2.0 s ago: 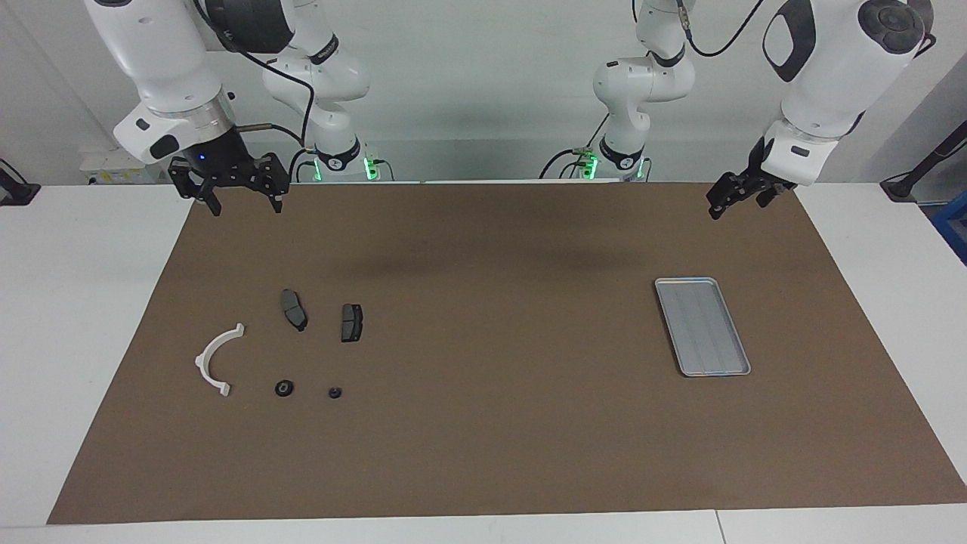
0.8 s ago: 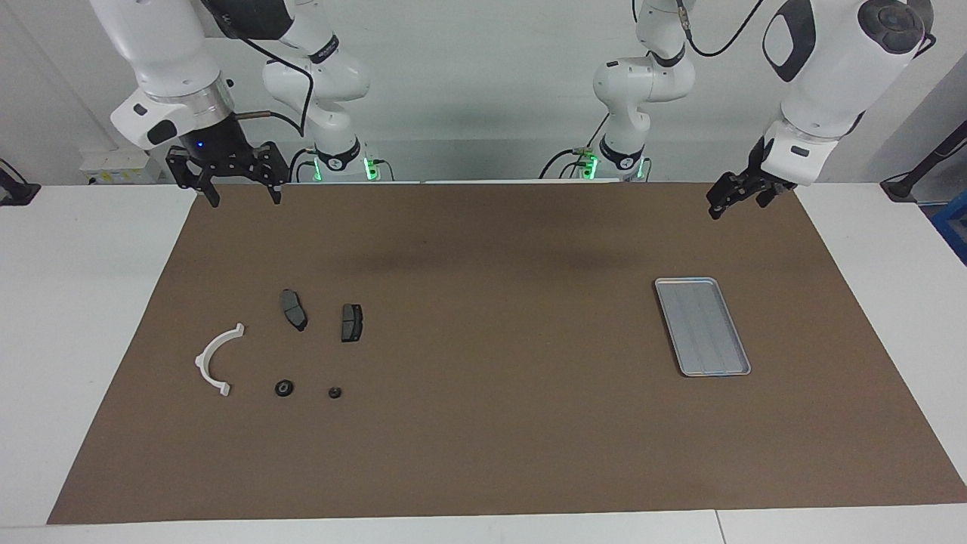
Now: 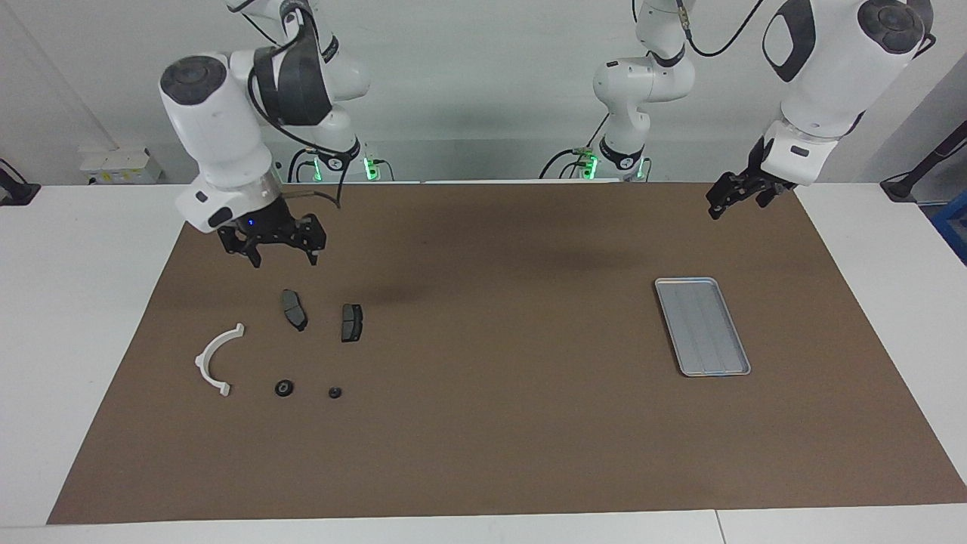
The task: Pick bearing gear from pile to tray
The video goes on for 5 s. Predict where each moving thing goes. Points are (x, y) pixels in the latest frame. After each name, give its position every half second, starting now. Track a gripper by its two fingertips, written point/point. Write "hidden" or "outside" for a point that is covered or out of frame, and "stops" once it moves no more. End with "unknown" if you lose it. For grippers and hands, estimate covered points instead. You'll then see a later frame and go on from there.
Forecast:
robot's right gripper: (260, 264)/(312, 262) (293, 343)/(339, 343) (308, 377)/(351, 382) (319, 385)/(358, 391) (316, 390)/(355, 397) (320, 394)/(351, 400) (327, 398)/(338, 401) (327, 398)/(338, 400) (313, 365)/(325, 367) (412, 273)/(424, 277) (511, 269)/(521, 274)

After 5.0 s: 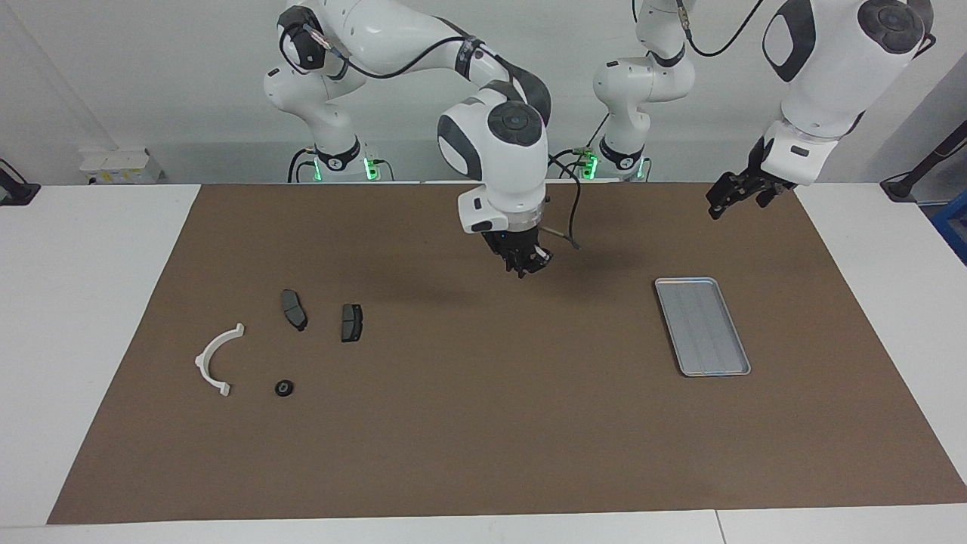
robot's left gripper: (717, 215)/(761, 203) (717, 215)/(761, 203) (717, 215)/(761, 203) (717, 215)/(761, 203) (717, 215)/(761, 203) (705, 212)/(751, 201) (652, 236)/(694, 224) (546, 288)/(584, 275) (520, 307)/(542, 298) (516, 307)/(534, 300) (522, 307)/(530, 304)
robot's right gripper: (512, 270)/(521, 275) (525, 301)/(534, 306) (521, 308)/(530, 313) (508, 300)/(528, 312) (387, 291)/(433, 306) (247, 330)/(300, 331) (243, 365)/(289, 371) (255, 382)/(299, 391) (259, 389)/(301, 397) (268, 391)/(298, 397) (273, 390)/(289, 394)

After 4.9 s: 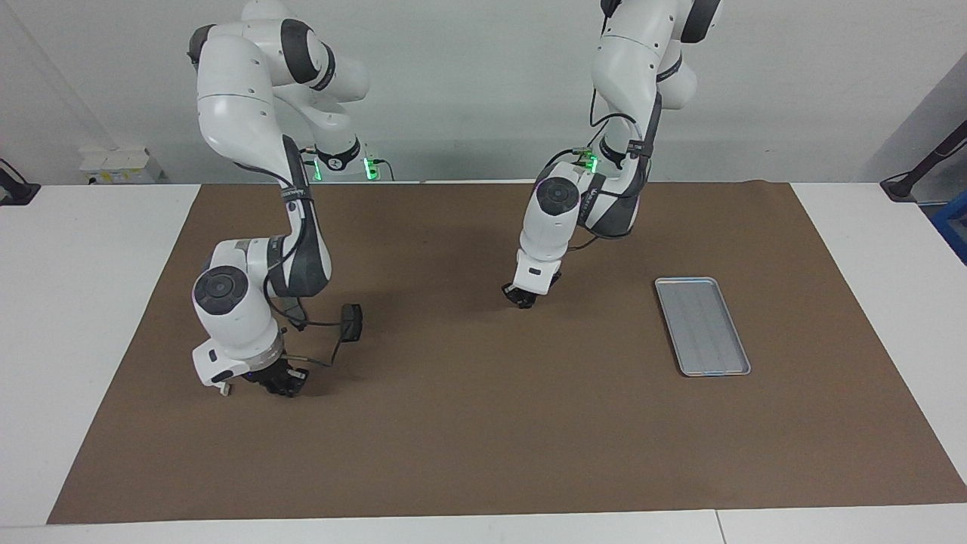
small black bearing gear: (526, 304) (559, 302) (677, 289) (694, 293) stops
robot's left gripper: (521, 307)/(530, 303) (550, 304)/(559, 300) (676, 285)/(685, 284) (694, 294)/(703, 293) (689, 296)/(698, 295) (684, 298)/(696, 296) (699, 277)/(738, 270) (645, 273)/(684, 261) (549, 302)/(584, 288) (512, 323)/(544, 308) (518, 326)/(547, 312)
robot's right gripper: (273, 390)/(289, 394) (269, 378)/(285, 382) (276, 328)/(295, 331) (414, 269)/(431, 276) (510, 281)/(524, 288) (524, 318)/(537, 326) (517, 317)/(541, 330) (455, 329)/(493, 349) (376, 345)/(420, 358) (309, 347)/(359, 349) (231, 301)/(287, 298)

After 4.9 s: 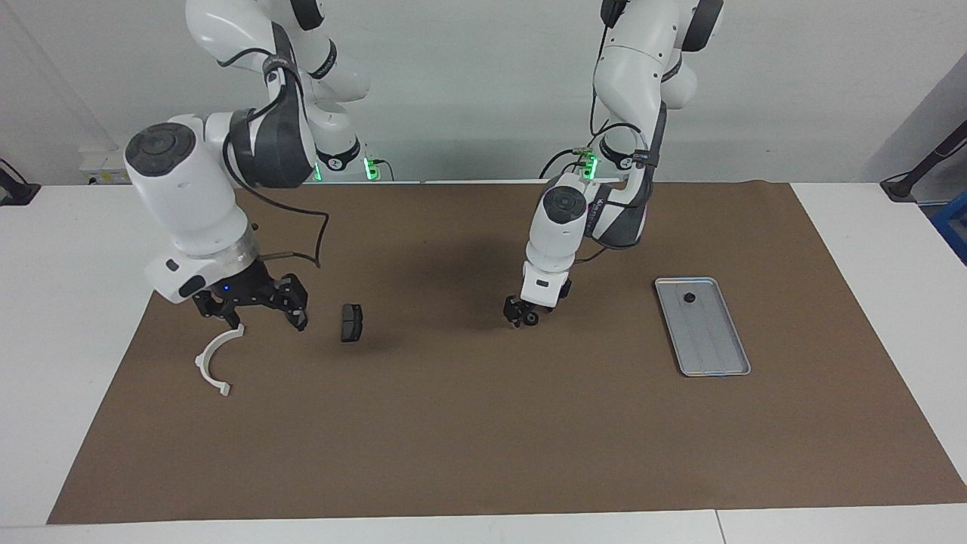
larger black bearing gear: (530, 319) (530, 319) (530, 319) (530, 319) (532, 319) (569, 317) (664, 317) (706, 325) (702, 333) stops
robot's left gripper: (517, 326)/(547, 312) (519, 326)/(545, 314) (520, 326)/(546, 313) (524, 326)/(545, 315) (527, 322)/(539, 315) (567, 320)/(579, 313) (686, 317)/(700, 312) (707, 327)/(720, 324) (697, 335)/(710, 331) (691, 334)/(711, 329) (710, 284)/(749, 275)
robot's right gripper: (239, 325)/(294, 321) (216, 225)/(274, 224) (213, 196)/(270, 195) stops

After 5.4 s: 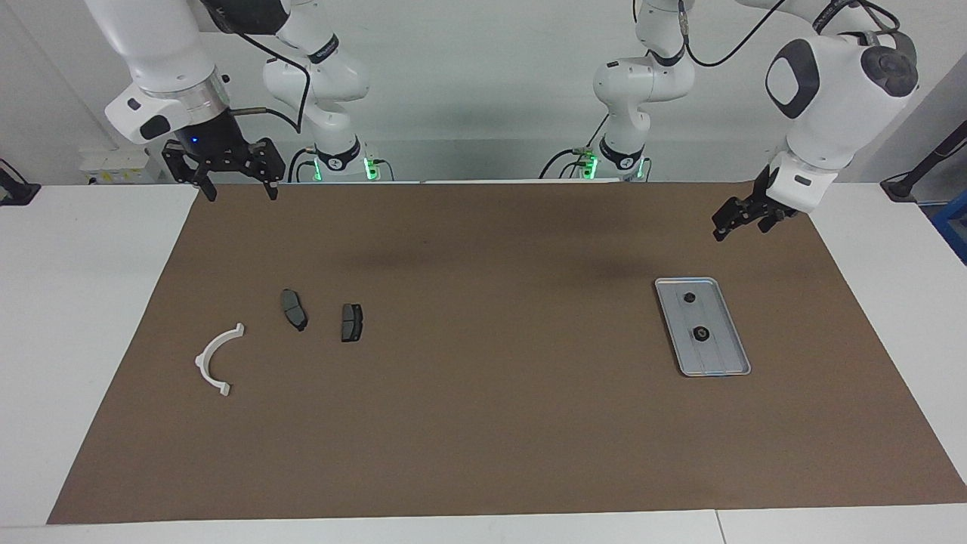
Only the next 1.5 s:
robot's left gripper: (721, 237)/(762, 228) (721, 227)/(764, 219) (737, 220)/(782, 213) (733, 220)/(779, 214)

